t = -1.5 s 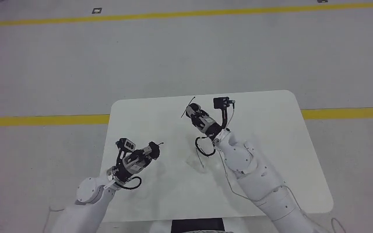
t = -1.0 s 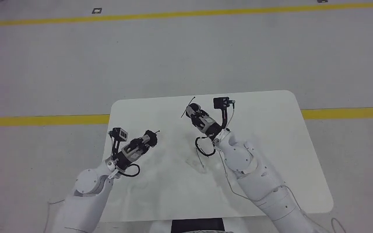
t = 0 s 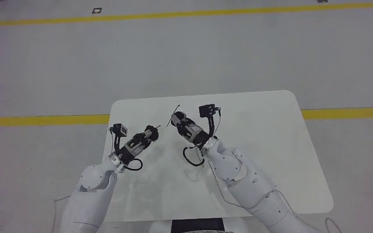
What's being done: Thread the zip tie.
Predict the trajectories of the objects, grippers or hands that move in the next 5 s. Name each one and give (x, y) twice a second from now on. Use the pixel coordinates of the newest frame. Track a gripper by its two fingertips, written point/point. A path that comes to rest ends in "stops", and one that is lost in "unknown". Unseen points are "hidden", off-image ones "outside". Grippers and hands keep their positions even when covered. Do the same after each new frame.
black zip tie: (173, 116) (170, 116) (168, 115) (167, 115) (166, 115) stops

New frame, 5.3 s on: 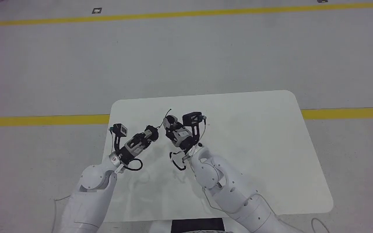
robot's right gripper: (159, 118)/(159, 118) (161, 116)/(161, 116) (160, 116)/(161, 116) (157, 119)/(157, 119) (158, 120)/(158, 119) (159, 119)/(159, 119) (157, 123)/(158, 123) (155, 123)/(156, 123) (156, 124)/(156, 124) (151, 127)/(169, 118) (160, 128)/(188, 118)

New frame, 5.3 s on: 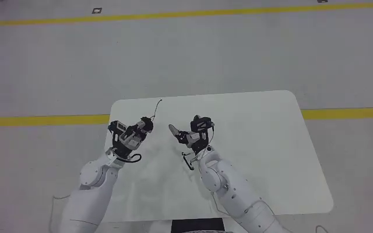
black zip tie: (156, 110) (148, 108) (141, 105) stops
black zip tie: (146, 122) (140, 121) stops
robot's left gripper: (146, 118)/(146, 118) (140, 117)/(140, 116) (135, 116)/(135, 116) (137, 117)/(137, 116) stops
robot's right gripper: (163, 126)/(192, 117) (163, 126)/(192, 117) (157, 129)/(187, 112) (154, 124)/(185, 107) (148, 126)/(179, 107) (143, 126)/(175, 107) (140, 125)/(170, 106) (140, 121)/(162, 107) (140, 119)/(156, 108) (140, 119)/(152, 110) (142, 117)/(148, 112)

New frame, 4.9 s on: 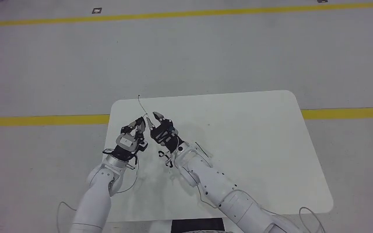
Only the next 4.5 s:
black zip tie: (142, 107) (141, 108) (147, 113) (152, 117) (157, 121) (158, 122) (157, 122) (157, 122) (157, 122) (160, 126)
robot's right gripper: (142, 117)/(148, 112) (143, 115)/(145, 114) (148, 118)/(148, 118) (154, 120)/(155, 120) (160, 123)/(160, 123) (162, 125)/(162, 125) (171, 126)/(192, 115) (184, 115)/(216, 107) (193, 108)/(223, 105) (195, 106)/(225, 105)

